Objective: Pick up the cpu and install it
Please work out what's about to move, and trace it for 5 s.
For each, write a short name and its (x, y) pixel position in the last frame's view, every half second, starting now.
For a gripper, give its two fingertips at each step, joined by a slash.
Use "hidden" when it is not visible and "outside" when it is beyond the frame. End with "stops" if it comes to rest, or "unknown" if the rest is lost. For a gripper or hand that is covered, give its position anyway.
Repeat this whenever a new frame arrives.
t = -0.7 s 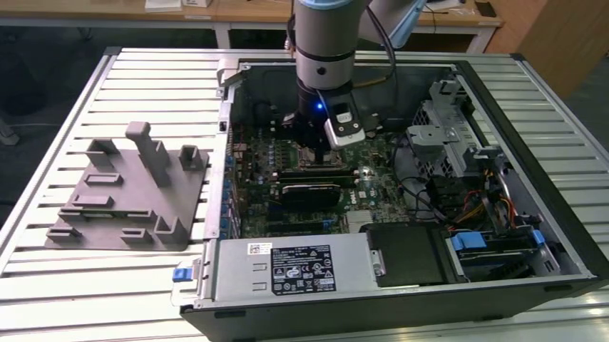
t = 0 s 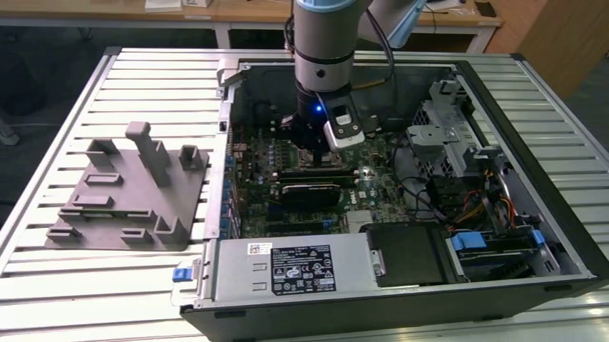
gripper: (317, 167)/(316, 167) (315, 168)/(315, 168) (313, 168)/(313, 168) (310, 170)/(309, 170) (306, 170)/(306, 170) (305, 172)/(305, 172) (305, 172)/(305, 172) (303, 172)/(303, 172) (301, 171)/(300, 171) stops

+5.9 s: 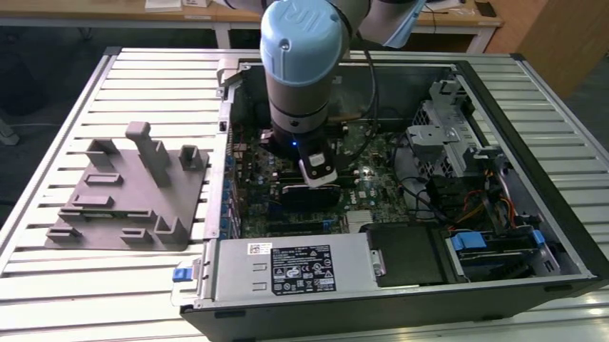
gripper: (298, 168)/(297, 168) (297, 169)/(297, 169) (297, 164)/(297, 164) (298, 159)/(298, 159) (299, 164)/(299, 164) (305, 163)/(305, 163) (311, 160)/(311, 160) (314, 158)/(314, 158) (317, 156)/(317, 156) stops

